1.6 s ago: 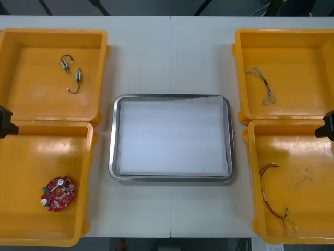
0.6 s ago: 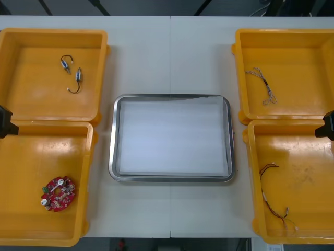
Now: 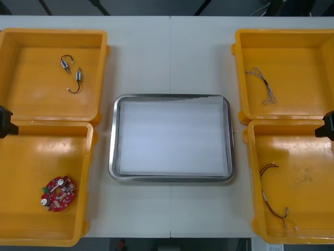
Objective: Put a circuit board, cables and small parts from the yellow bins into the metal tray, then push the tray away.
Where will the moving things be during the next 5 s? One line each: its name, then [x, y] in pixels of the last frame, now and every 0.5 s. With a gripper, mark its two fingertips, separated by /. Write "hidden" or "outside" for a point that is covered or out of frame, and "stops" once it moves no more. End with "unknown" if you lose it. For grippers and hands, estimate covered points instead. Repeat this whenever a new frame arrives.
robot's left gripper: [16, 132]/outside [16, 132]/outside [16, 132]/outside [16, 132]/outside [16, 132]/outside [16, 132]/outside [21, 138]/[0, 141] [32, 150]/[12, 153] [42, 162]/[24, 163] [50, 163]/[33, 170] [57, 173]/[40, 179]
robot's right gripper: [315, 135]/outside [315, 135]/outside [315, 135]/outside [315, 135]/outside [315, 135]/outside [315, 135]/outside [316, 144]/outside [301, 173]/[320, 170] [288, 191]/[306, 189] [280, 201]/[297, 198] [274, 203]/[292, 200]

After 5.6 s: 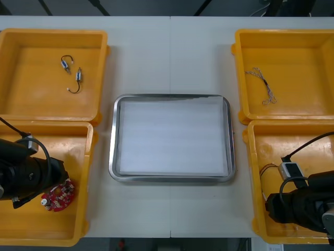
red round circuit board: [58, 194] [58, 194] [58, 193] [57, 193] [57, 192] [42, 182] [28, 167] [16, 144] [22, 135] [54, 131] [90, 136]
red, black and yellow cable: [271, 197] [271, 197] [273, 196] [274, 196] [276, 195] [283, 189] [296, 182] [314, 172] [317, 162] [312, 147] [311, 138]
robot's left gripper: [67, 176]/[51, 184] [70, 177]/[54, 184] [72, 181]/[56, 188] [67, 183]/[62, 186] [66, 180]/[61, 182] [54, 172]/[49, 174] [37, 152]/[31, 155] [27, 130]/[21, 133] [35, 122]/[29, 125] [66, 119]/[60, 122] [96, 123]/[91, 127]
robot's right gripper: [267, 207]/[284, 206] [264, 207]/[281, 206] [265, 206]/[281, 206] [269, 206]/[278, 206] [274, 206]/[274, 206] [282, 201]/[282, 201] [296, 189]/[296, 190] [314, 178]/[315, 178] [317, 169]/[317, 169] [311, 156]/[312, 156] [313, 144]/[313, 144]

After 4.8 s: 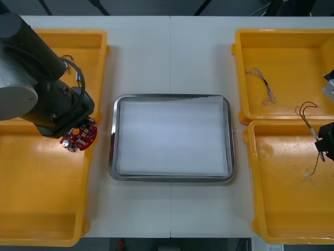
red round circuit board: [78, 134] [109, 140] [131, 145] [140, 151] [140, 151] [141, 152] stops
red, black and yellow cable: [314, 139] [305, 135] [300, 136] [300, 136] [300, 136] [300, 136] [300, 136] [300, 136] [294, 141] [260, 147] [229, 150]
robot's left gripper: [85, 121]/[80, 125] [114, 127]/[109, 131] [135, 132]/[131, 137] [143, 140]/[139, 144] [144, 141]/[140, 145] [148, 139]/[139, 149] [148, 132]/[136, 145] [115, 104]/[99, 117] [65, 75]/[47, 88] [31, 47]/[11, 57] [4, 30]/outside
robot's right gripper: [316, 147]/[317, 147] [307, 143]/[307, 143] [301, 145]/[301, 145] [301, 145]/[301, 145] [301, 145]/[301, 145] [301, 145]/[301, 145] [301, 145]/[301, 145] [301, 145]/[301, 145] [296, 150]/[297, 150] [263, 156]/[263, 155] [234, 153]/[234, 153]

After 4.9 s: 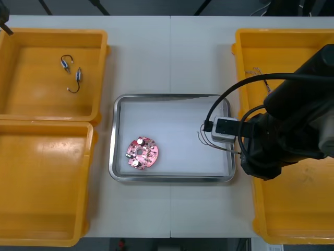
red, black and yellow cable: [234, 151] [208, 147] [202, 153] [195, 155] stops
small solenoid with wire: [66, 63] [66, 63] [66, 63] [66, 63] [66, 63] [66, 63] [66, 63] [66, 63] [61, 63] [50, 62] [55, 62]
robot's left gripper: [9, 34]/outside [30, 26]/[14, 35] [59, 39]/[44, 46] [60, 46]/[46, 54] [72, 51]/[59, 59] [69, 56]/[57, 65] [70, 60]/[58, 69] [71, 66]/[62, 72] [69, 67]/[65, 70] [58, 65]/[53, 67] [45, 63]/[39, 65]
robot's right gripper: [241, 155]/[241, 155] [214, 151]/[214, 151] [204, 158]/[204, 158] [198, 167]/[198, 159] [200, 170]/[200, 152] [206, 150]/[209, 132] [232, 119]/[245, 107] [263, 104]/[280, 98] [283, 93]/[301, 93] [284, 80]/[300, 79] [284, 75]/[299, 73]

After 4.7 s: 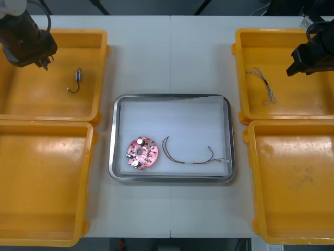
black and white twisted cable: [264, 85] [264, 85] [264, 85] [264, 85] [264, 85] [265, 84] [275, 80] [292, 71] [297, 71] [293, 76] [285, 83]
small solenoid with wire: [45, 61] [61, 63] [77, 64] [90, 65] hidden hidden hidden hidden hidden hidden [138, 120]
robot's left gripper: [49, 64]/[44, 66] [47, 62]/[42, 64] [72, 53]/[66, 56] [102, 74]/[96, 77] [134, 101]/[130, 104] [140, 116]/[135, 119] [144, 117]/[140, 120] [148, 116]/[135, 124] [151, 116]/[137, 124] [128, 92]/[113, 103] [96, 62]/[76, 68]
robot's right gripper: [287, 75]/[303, 75] [278, 77]/[292, 75] [266, 84]/[280, 81] [261, 88]/[274, 84] [260, 87]/[270, 84] [265, 86]/[265, 86] [277, 80]/[277, 80] [296, 70]/[296, 70] [306, 69]/[307, 69] [302, 73]/[302, 73] [287, 83]/[287, 83]

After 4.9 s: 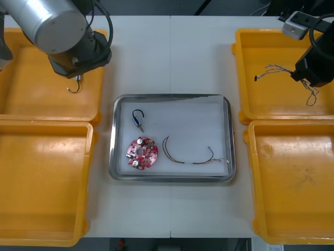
black and white twisted cable: [291, 81] [260, 95] [230, 110] [213, 118] [205, 114] [197, 112] stops
small solenoid with wire: [77, 81] [77, 81] [77, 81] [77, 81] [77, 81] [77, 81] [76, 81] [76, 81] [69, 77] [50, 70] [53, 66]
robot's left gripper: [101, 64]/[82, 72] [75, 56]/[57, 63] [65, 58]/[47, 61] [70, 65]/[54, 69] [81, 72]/[66, 75] [85, 73]/[71, 76] [86, 77]/[78, 78] [84, 77]/[79, 78] [77, 75]/[72, 76] [58, 70]/[52, 71] [61, 67]/[55, 68]
robot's right gripper: [292, 79]/[293, 79] [264, 97]/[265, 96] [229, 109]/[229, 108] [209, 121]/[209, 120] [203, 107]/[203, 106] [196, 114]/[197, 112] [197, 125]/[199, 110] [214, 113]/[219, 98] [243, 114]/[255, 101] [280, 116]/[297, 111] [313, 127]/[333, 126]

